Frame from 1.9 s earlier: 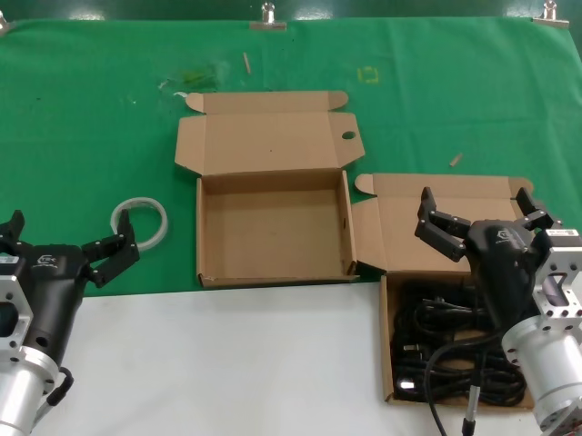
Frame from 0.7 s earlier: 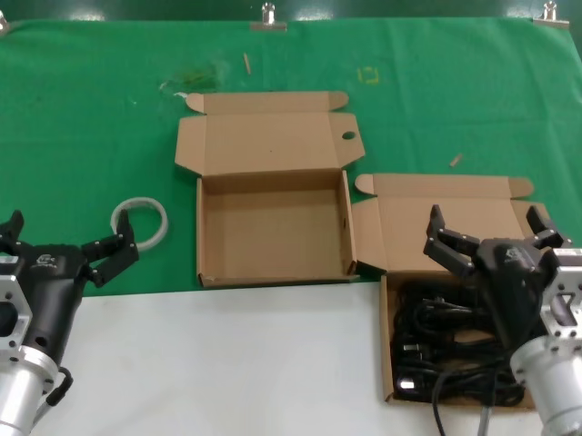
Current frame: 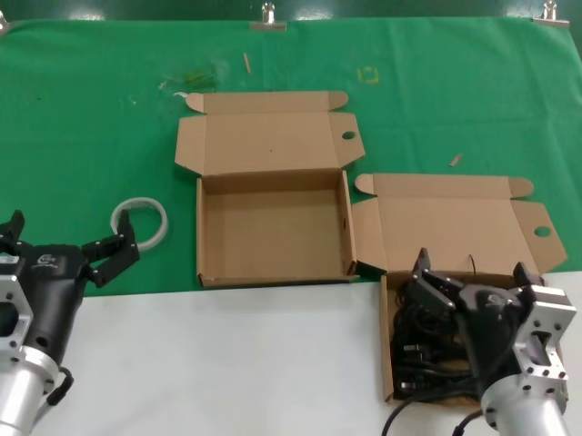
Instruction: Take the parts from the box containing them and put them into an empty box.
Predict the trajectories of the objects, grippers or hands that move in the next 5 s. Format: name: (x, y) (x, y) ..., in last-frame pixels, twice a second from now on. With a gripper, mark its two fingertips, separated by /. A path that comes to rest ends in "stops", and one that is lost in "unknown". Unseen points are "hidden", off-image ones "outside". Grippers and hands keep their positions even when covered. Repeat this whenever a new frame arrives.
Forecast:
bundled black power cable: (471, 307) (471, 307) (471, 307) (471, 307) (471, 307) (470, 306) (463, 300) (460, 299) (463, 300) (467, 299) (470, 290)
robot's right gripper: (426, 253)/(518, 266) (428, 291)/(522, 295) (422, 319)/(515, 311) (465, 345)/(558, 323) (495, 335)/outside (492, 322)/(576, 287) (457, 302)/(536, 265) (440, 303)/(516, 267) (443, 307)/(510, 279) (457, 305)/(504, 286) (477, 300)/(496, 293)

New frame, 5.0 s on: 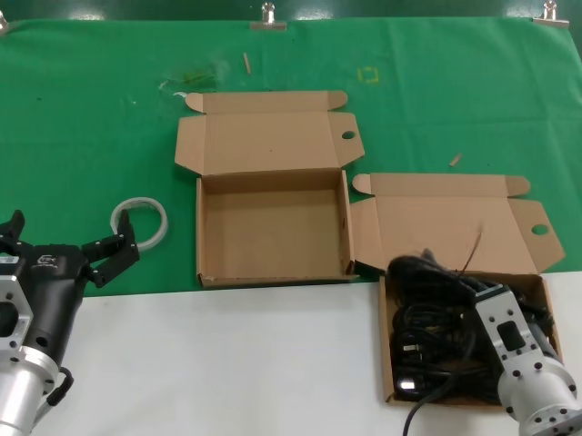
bundled black power cable: (470, 290) (481, 270) (471, 237) (371, 213) (271, 190) (275, 213) (276, 232) (269, 240) stops
robot's right gripper: (477, 300)/(496, 293) (491, 287)/(504, 281) (474, 250)/(487, 244) (350, 197)/(362, 190) (285, 203)/(295, 195) (291, 214)/(302, 207) (286, 219)/(308, 204) (282, 221)/(325, 194) (296, 206)/(368, 178) (325, 191)/(411, 171) (365, 182)/(454, 172)

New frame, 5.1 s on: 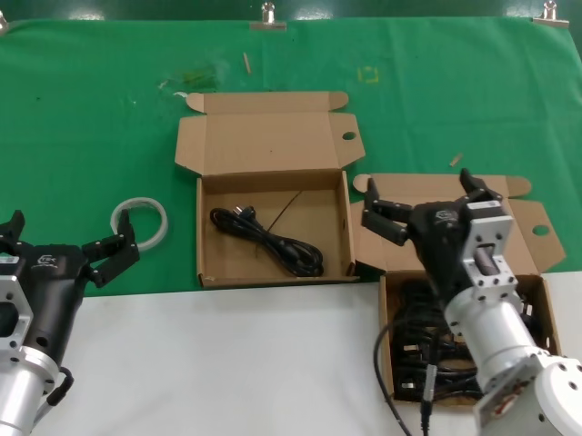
robot's right gripper: (373, 182)/(463, 173) (415, 186)/(507, 183) (435, 192)/(527, 191) stops

